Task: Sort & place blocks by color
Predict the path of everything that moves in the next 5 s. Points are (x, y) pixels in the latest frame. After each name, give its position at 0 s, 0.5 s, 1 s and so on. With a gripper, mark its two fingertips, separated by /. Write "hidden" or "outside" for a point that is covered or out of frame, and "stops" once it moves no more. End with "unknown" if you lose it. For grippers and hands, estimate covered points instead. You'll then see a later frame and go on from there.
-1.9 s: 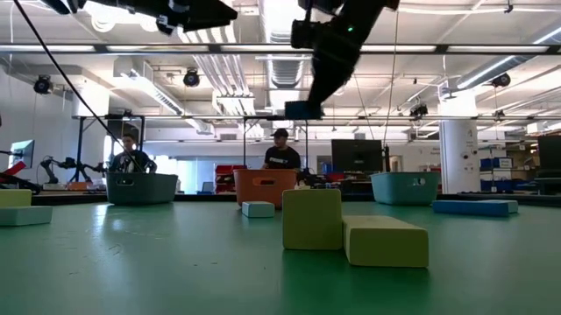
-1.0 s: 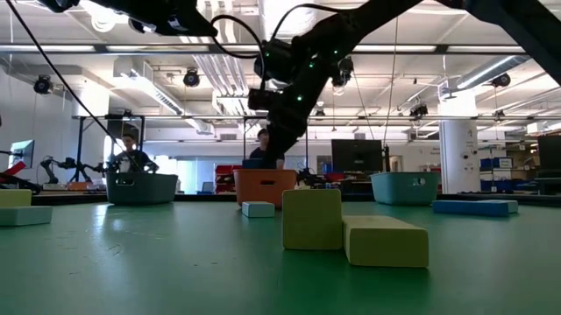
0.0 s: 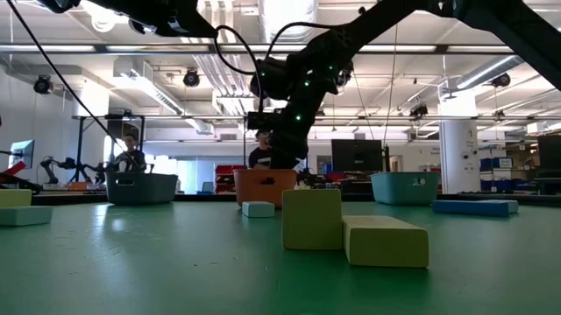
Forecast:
yellow-green block: (3, 206) (3, 206) (3, 206) (3, 206) (3, 206) (3, 206) (3, 206) (4, 206) (16, 206) (41, 206) (51, 206)
light blue block: (21, 215) (21, 215) (21, 215) (21, 215) (21, 215) (21, 215) (21, 215) (22, 215) (31, 215) (50, 215) (58, 215)
robot's left gripper: (203, 33)/(213, 33) (203, 33)/(213, 33) (208, 46)/(219, 45) (230, 94)/(239, 87) (79, 162)/(83, 160) outside outside outside outside (36, 195)/(36, 195) (37, 176)/(38, 176)
robot's right gripper: (273, 189)/(273, 185) (288, 150)/(290, 150) (305, 121)/(306, 126) (329, 97)/(326, 105) (332, 69)/(327, 76) stops

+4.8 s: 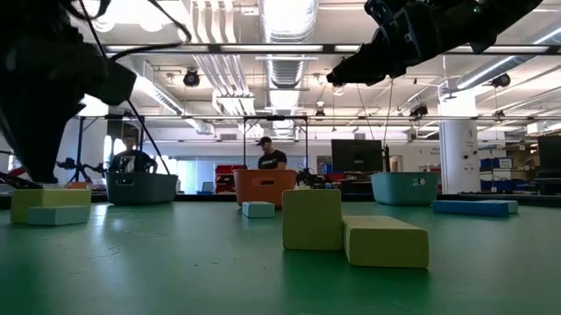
yellow-green block: (51, 206) (50, 206) (50, 206) (50, 205) (84, 178) (242, 23) (261, 5) (275, 7) (276, 11) (277, 15) hidden
robot's left gripper: (41, 177)/(42, 177) (42, 178)/(43, 177) (47, 185)/(64, 185) (52, 204)/(71, 204) (92, 188)/(100, 188) (251, 5)/outside outside outside outside outside (257, 24)/(264, 12)
robot's right gripper: (333, 73)/(328, 78) (334, 74)/(329, 79) (334, 74)/(329, 79) (334, 74)/(329, 80) (334, 76)/(329, 82) (306, 34)/(298, 47) (282, 10)/(277, 30) (275, 4)/(270, 27) outside/(268, 14) (271, 9)/(269, 17) (298, 83)/(297, 84)

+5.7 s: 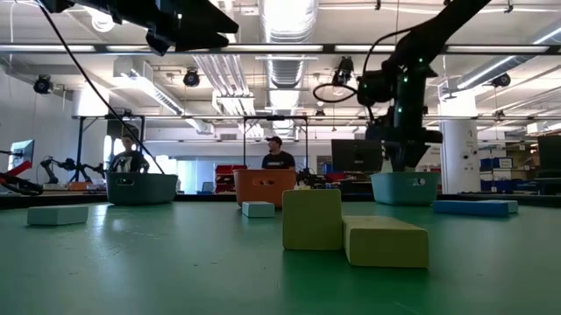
robot's left gripper: (225, 40)/(234, 28) (224, 49)/(233, 35) (209, 89)/(220, 71) (205, 96)/(216, 79) (187, 126)/(207, 103) (184, 167)/(215, 140) (72, 134)/(112, 119) outside outside (73, 169)/(115, 159) (71, 202)/(111, 202)
robot's right gripper: (400, 175)/(407, 174) (385, 154)/(403, 154) (349, 110)/(360, 118) (341, 107)/(349, 115) (320, 77)/(326, 83) (320, 78)/(325, 82) (321, 81)/(326, 83) (321, 81)/(326, 84) (323, 83)/(327, 86) stops

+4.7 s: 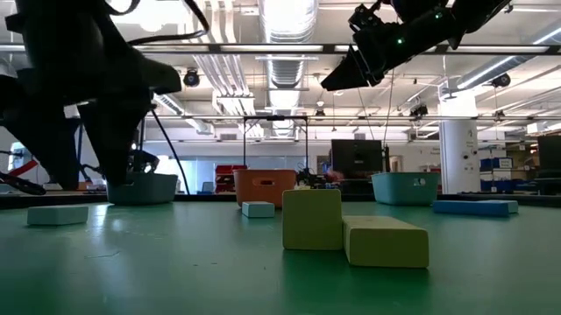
light blue block: (58, 215) (51, 216) (43, 217) (36, 218) (34, 218) (91, 186) (127, 163) (140, 155) (149, 149) (166, 132) (154, 141)
robot's left gripper: (73, 188)/(114, 184) (69, 208)/(109, 209) (66, 206)/(106, 207) (15, 209)/(62, 209) (28, 216)/(56, 216) (85, 189)/(104, 186) (140, 153)/(157, 148) (142, 154)/(159, 149) (147, 152)/(164, 147) (173, 121)/(186, 118) (171, 123)/(181, 126)
robot's right gripper: (324, 86)/(328, 88) (325, 88)/(329, 91) (325, 88)/(329, 91) (325, 89)/(329, 92) (326, 91)/(331, 94) (326, 90)/(330, 93) (326, 90)/(331, 94) (326, 90)/(331, 94) (327, 92)/(331, 95) (328, 95)/(332, 98) (330, 99)/(334, 102)

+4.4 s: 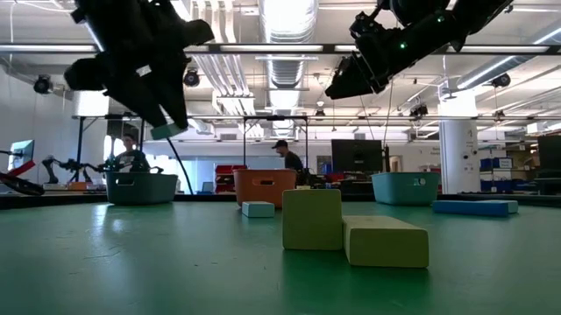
light blue block: (168, 130) (157, 139) (145, 148) (141, 159) hidden hidden hidden hidden hidden hidden hidden
robot's left gripper: (169, 129)/(183, 125) (174, 120)/(184, 122) (147, 138)/(157, 142) (141, 153)/(151, 158) (143, 151)/(158, 158) (169, 127)/(183, 132) (207, 63)/(218, 60) (214, 64)/(224, 61) (235, 67)/(247, 61) (241, 67)/(254, 61) (241, 67)/(254, 61)
robot's right gripper: (328, 94)/(332, 97) (330, 99)/(334, 102) (330, 99)/(334, 102) (330, 99)/(335, 103) (332, 102)/(336, 106) (341, 115)/(347, 123) (358, 75)/(360, 104) (434, 138)/(449, 147) (463, 201)/(471, 196) (464, 216)/(467, 208) (450, 212)/(451, 210)

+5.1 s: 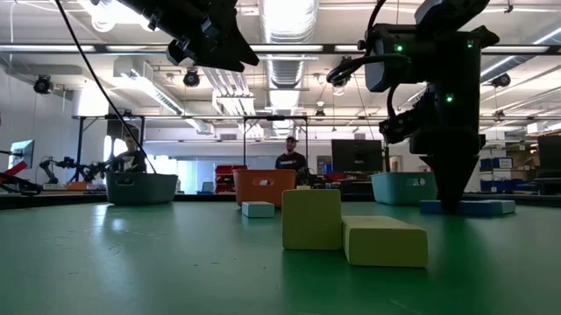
long dark blue block: (460, 208) (422, 179) (384, 151) (309, 102) (278, 151) (274, 163) (270, 174) (267, 184) stops
robot's left gripper: (241, 67)/(254, 61) (241, 67)/(254, 60) (241, 67)/(254, 60) (241, 67)/(254, 61) (239, 55)/(250, 49) (239, 56)/(251, 49) (238, 57)/(250, 51) (233, 61)/(245, 50) (219, 95)/(230, 83) (30, 165)/(43, 164) outside
robot's right gripper: (450, 212)/(451, 210) (440, 202)/(441, 200) (379, 150)/(381, 152) (306, 101)/(309, 104) (275, 148)/(280, 150) (268, 168)/(274, 169) (265, 162)/(277, 164) (291, 125)/(301, 128) (331, 106)/(334, 111) stops

